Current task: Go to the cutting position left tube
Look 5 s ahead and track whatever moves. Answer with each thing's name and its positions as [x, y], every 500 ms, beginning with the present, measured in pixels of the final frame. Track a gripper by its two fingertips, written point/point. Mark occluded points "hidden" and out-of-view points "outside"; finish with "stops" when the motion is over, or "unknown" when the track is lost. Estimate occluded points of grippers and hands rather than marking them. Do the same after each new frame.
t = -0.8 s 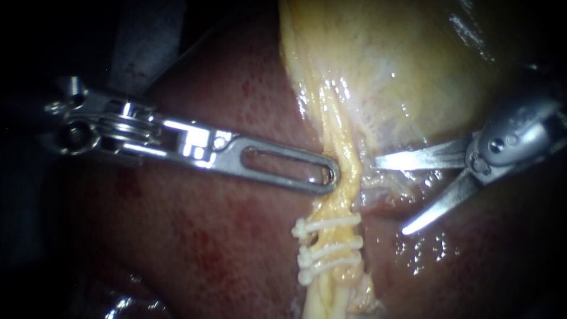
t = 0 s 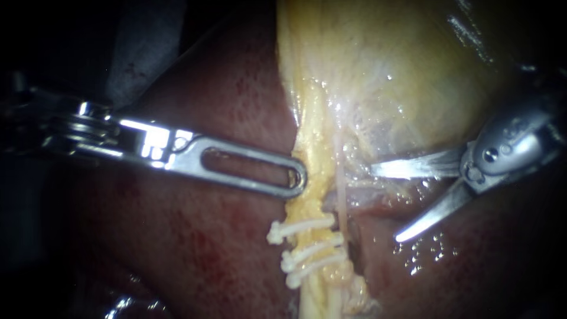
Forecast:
yellow tube with white clips: [309, 231] [292, 234] stops
left gripper: [306, 180]/[300, 178] [277, 183]/[272, 181] stops
right gripper: [370, 169]/[397, 239] [332, 181]/[369, 249] [324, 189]/[336, 252] [315, 202]/[356, 265] [318, 214]/[337, 270] [308, 215]/[317, 270] [303, 212]/[293, 268] [300, 212]/[279, 269] [300, 213]/[276, 268] [300, 214]/[275, 266] [300, 214]/[273, 264]

